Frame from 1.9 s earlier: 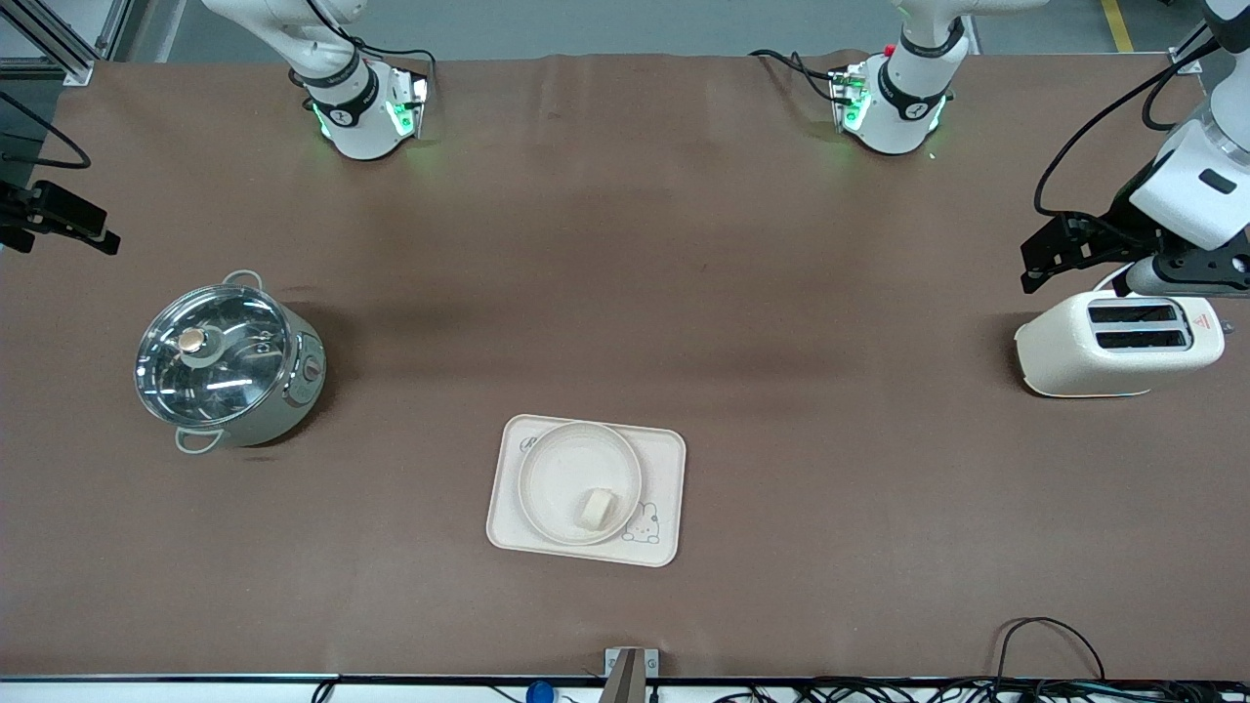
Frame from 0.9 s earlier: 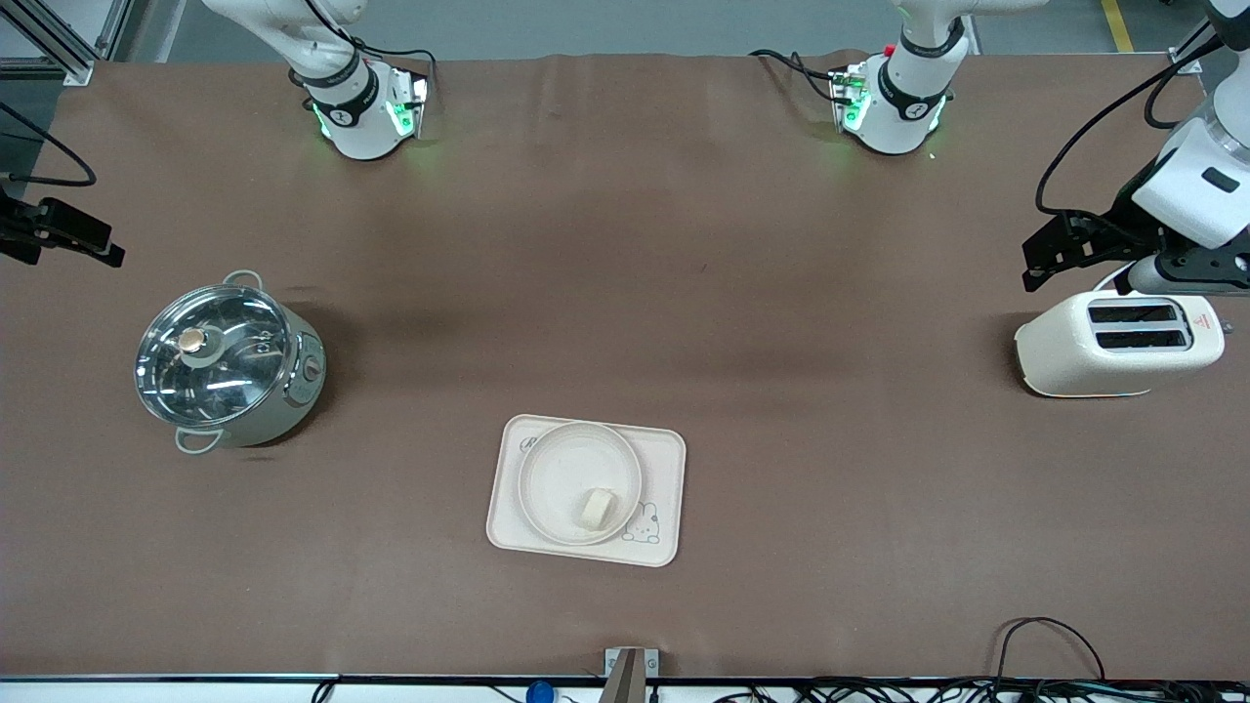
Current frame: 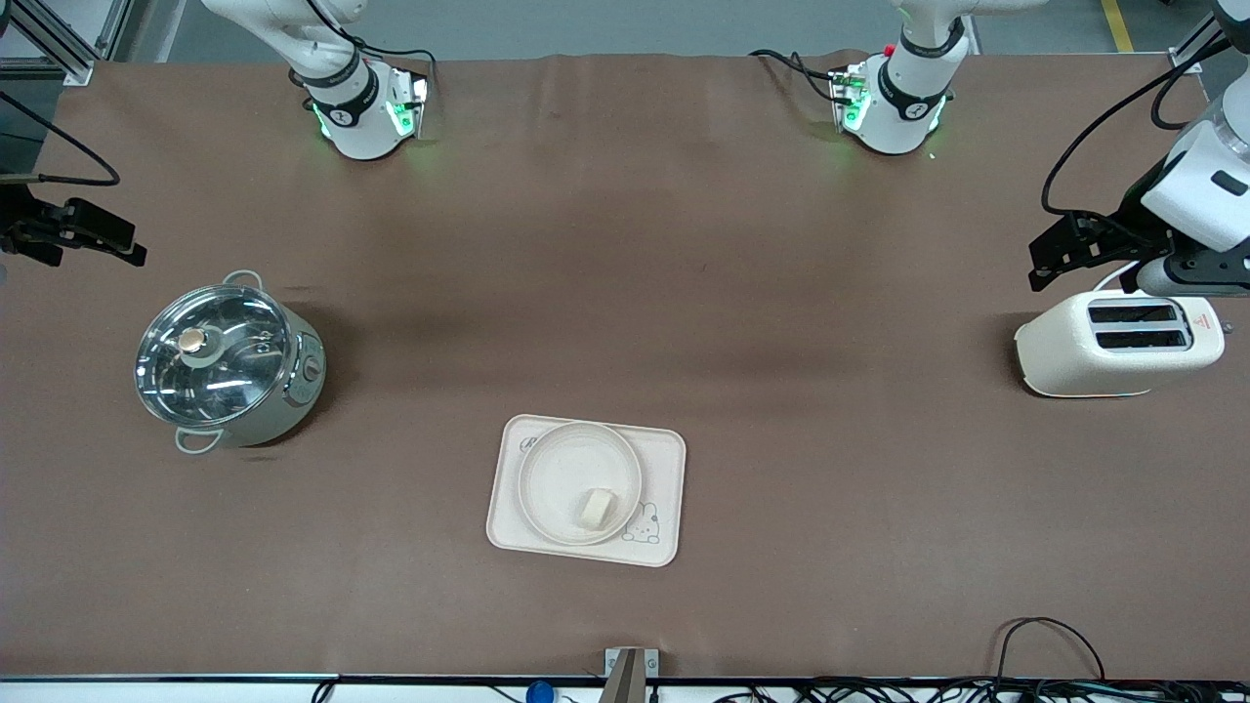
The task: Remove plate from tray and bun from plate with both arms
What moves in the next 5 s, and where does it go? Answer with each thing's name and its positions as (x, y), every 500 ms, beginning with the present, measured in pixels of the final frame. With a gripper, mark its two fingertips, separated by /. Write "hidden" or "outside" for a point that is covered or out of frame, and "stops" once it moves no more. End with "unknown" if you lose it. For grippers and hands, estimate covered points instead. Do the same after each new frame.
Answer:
robot's right gripper: (62, 258)/(140, 258) (62, 258)/(140, 258) (60, 261)/(138, 260) (57, 265)/(137, 264) (66, 269)/(147, 265) (84, 266)/(164, 262) (127, 254)/(207, 255) (55, 243)/(138, 247) (63, 243)/(146, 247) (139, 264)/(219, 260) (375, 379)/(434, 380)

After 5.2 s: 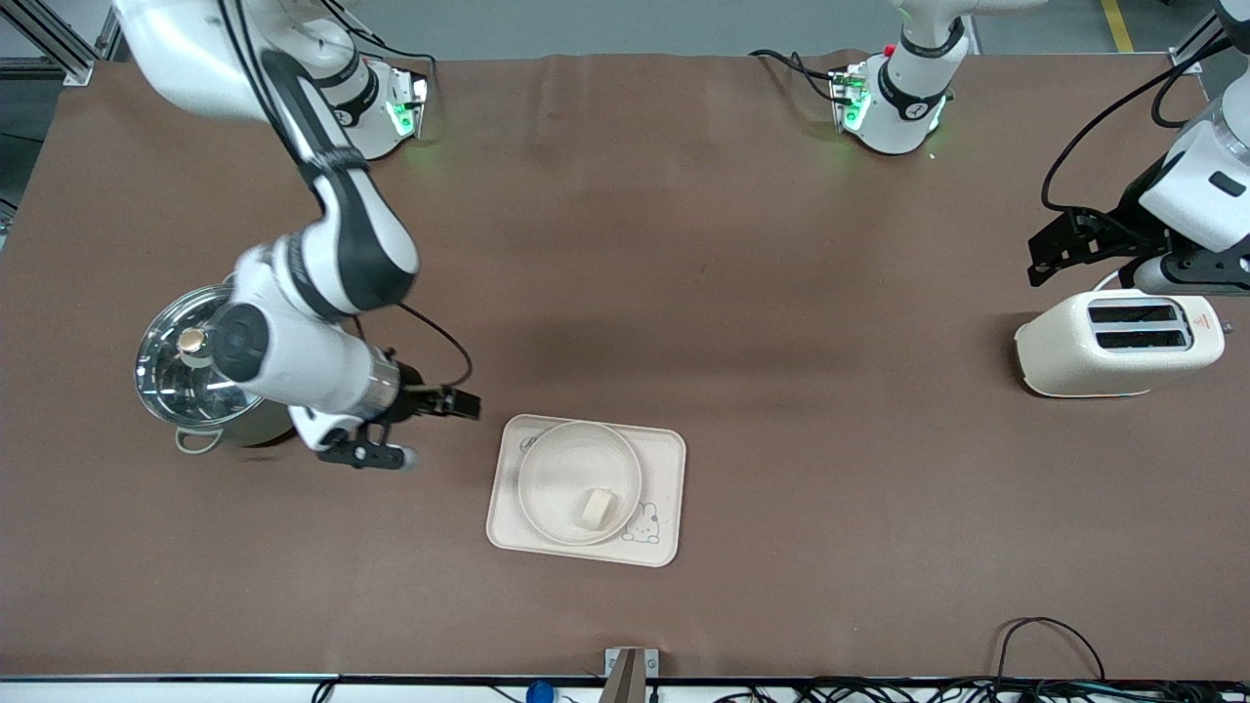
round cream plate: (580, 482) (580, 482) (580, 482) (583, 484) (596, 490) (601, 395) (602, 334) (607, 325) stops
small white bun: (596, 508) (596, 508) (596, 508) (599, 509) (607, 518) (613, 426) (614, 362) (619, 352) (621, 353) hidden hidden
robot's left gripper: (1035, 279)/(1119, 281) (1035, 280)/(1118, 282) (1035, 279)/(1118, 281) (1035, 279)/(1118, 281) (1035, 279)/(1118, 281) (1034, 280)/(1118, 282) (1034, 280)/(1118, 282) (1033, 278)/(1116, 280) (864, 294)/(936, 309) (652, 374)/(708, 398) (600, 362)/(650, 382)
robot's right gripper: (421, 409)/(474, 413) (508, 446)/(556, 455) (509, 474)/(553, 484) (522, 483)/(541, 485) (534, 486)/(536, 486) (545, 404)/(547, 404) (542, 324)/(544, 324) (550, 321)/(556, 320) (490, 325)/(531, 325) (271, 330)/(332, 328) (85, 281)/(164, 279)

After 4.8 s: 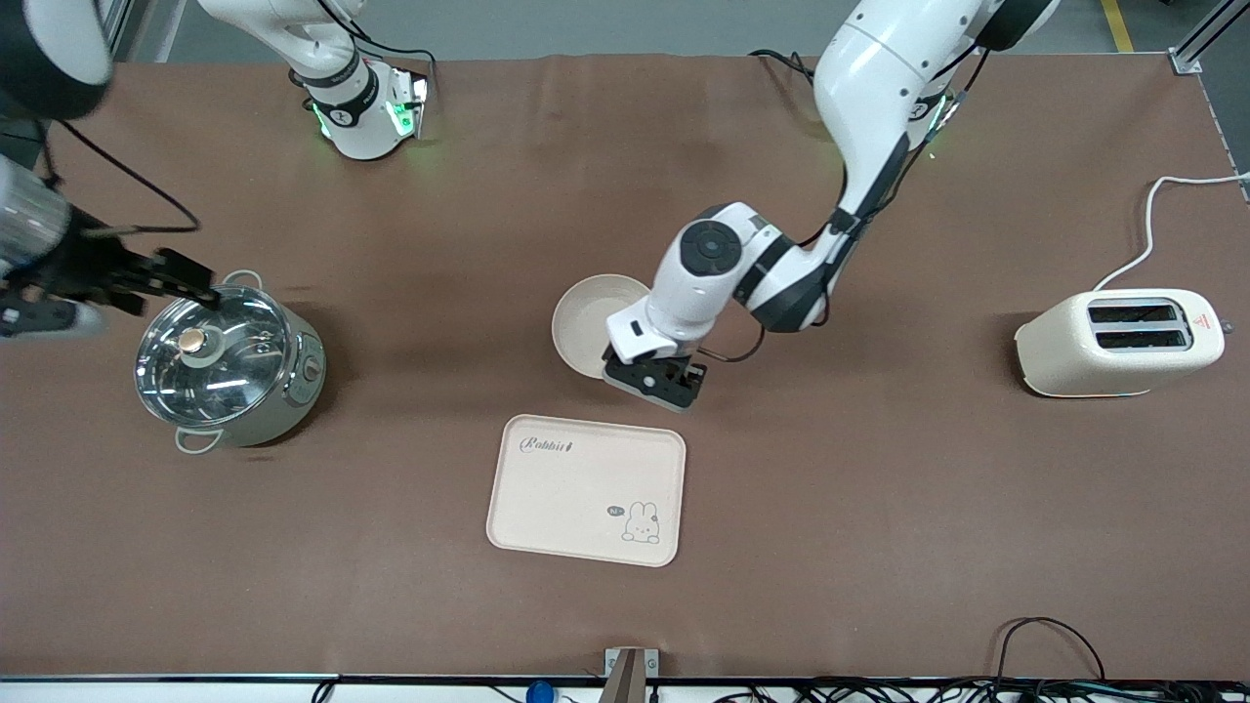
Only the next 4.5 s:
small white bun: hidden (621, 353) (621, 353) (624, 353) (647, 348) (806, 418) (898, 460) (893, 464) stops
robot's left gripper: (615, 374)/(666, 396) (596, 350)/(645, 366) (594, 339)/(641, 352) (603, 345)/(634, 354) (645, 354)/(651, 354) (829, 432)/(834, 433) (875, 451)/(899, 451) (862, 453)/(917, 454) (871, 461)/(928, 462) (946, 394)/(1020, 393)
robot's right gripper: (144, 308)/(215, 303) (63, 279)/(143, 279) (63, 275)/(142, 277) (57, 258)/(137, 260) (51, 258)/(129, 261) (45, 250)/(124, 254) (46, 255)/(125, 258) (45, 262)/(125, 264) (58, 265)/(140, 265) (60, 267)/(144, 266)

